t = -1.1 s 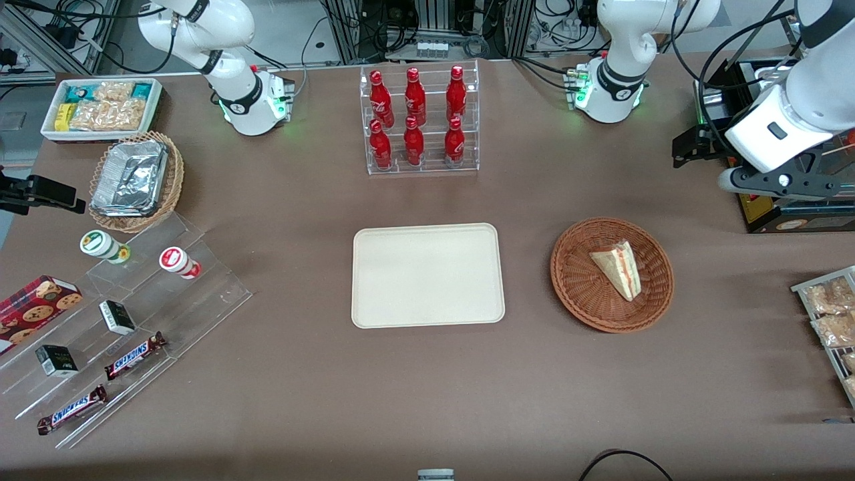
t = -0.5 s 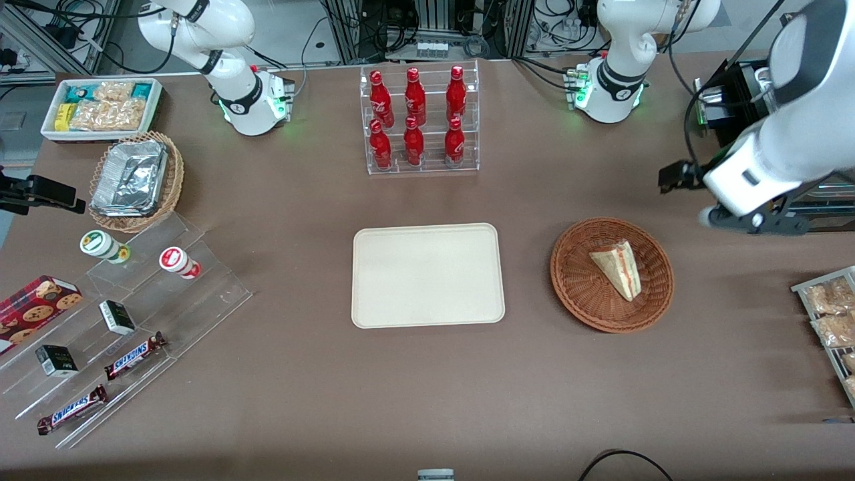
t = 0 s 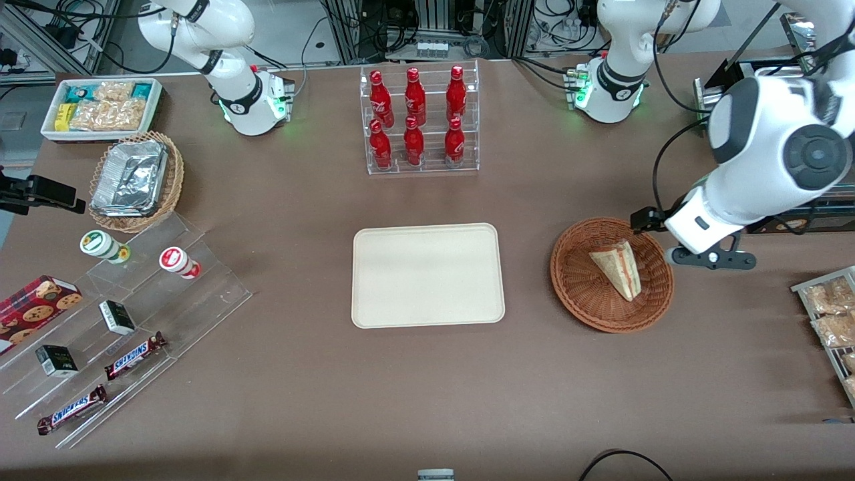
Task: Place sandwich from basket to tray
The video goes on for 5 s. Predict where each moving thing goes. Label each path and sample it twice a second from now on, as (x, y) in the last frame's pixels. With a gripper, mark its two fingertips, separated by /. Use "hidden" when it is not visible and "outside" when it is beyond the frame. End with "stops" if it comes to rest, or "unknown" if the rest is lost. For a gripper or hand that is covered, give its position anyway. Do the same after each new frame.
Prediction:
triangular sandwich: (617, 269) (617, 269) (617, 269) (617, 269) (617, 269) (617, 273) (616, 276) (583, 279) (512, 282) (458, 282) (444, 278)
gripper: (637, 231)/(683, 234) (619, 247)/(659, 245) (615, 259)/(649, 247) (615, 264)/(642, 244) (609, 266)/(634, 246) (610, 264)/(626, 250) (622, 263)/(629, 257) (575, 267)/(581, 263) (506, 271)/(513, 269) (452, 264)/(458, 262) (425, 255)/(431, 253)

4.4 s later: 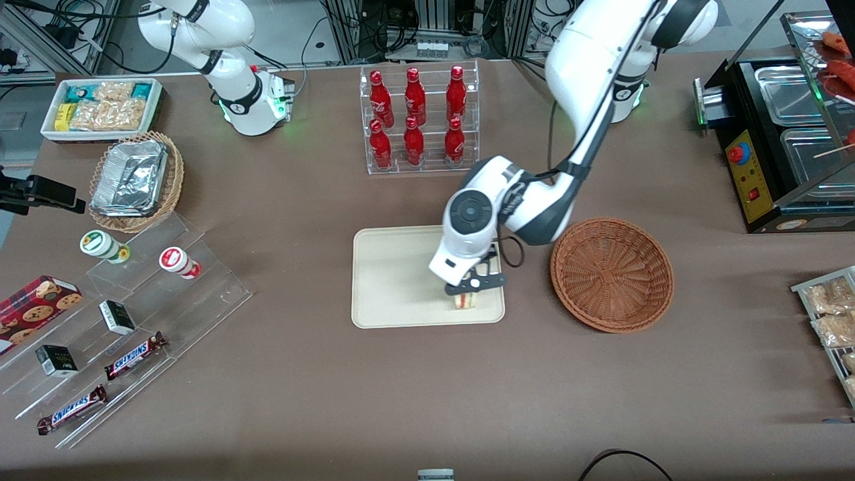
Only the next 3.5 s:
triangular sandwich: (462, 283) (448, 279) (435, 275) (426, 273) stops
gripper: (463, 266)/(470, 265) (430, 256)/(436, 254) (422, 259)/(428, 257) (416, 261)/(431, 256) (400, 262)/(436, 250) (441, 262)/(483, 254) (522, 269)/(568, 268) (599, 246)/(647, 251)

